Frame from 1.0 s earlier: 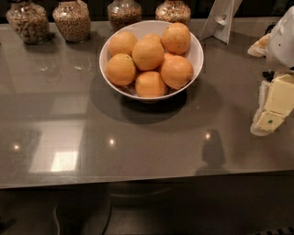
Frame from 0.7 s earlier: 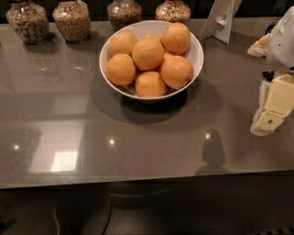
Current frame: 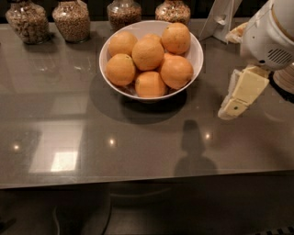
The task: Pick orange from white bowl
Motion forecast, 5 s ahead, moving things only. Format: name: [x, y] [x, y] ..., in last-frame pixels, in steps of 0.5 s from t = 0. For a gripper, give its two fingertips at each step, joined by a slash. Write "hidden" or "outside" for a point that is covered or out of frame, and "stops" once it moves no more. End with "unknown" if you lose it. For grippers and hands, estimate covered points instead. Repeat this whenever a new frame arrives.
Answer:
robot gripper with cream fingers: [223, 117]/[227, 38] [190, 102]/[205, 28] [164, 91]/[190, 25] [164, 91]/[191, 28] [163, 91]/[191, 34] [164, 91]/[190, 41] [165, 89]/[189, 45] [165, 88]/[188, 48] [162, 90]/[185, 50] [163, 91]/[184, 54] [165, 90]/[185, 56]

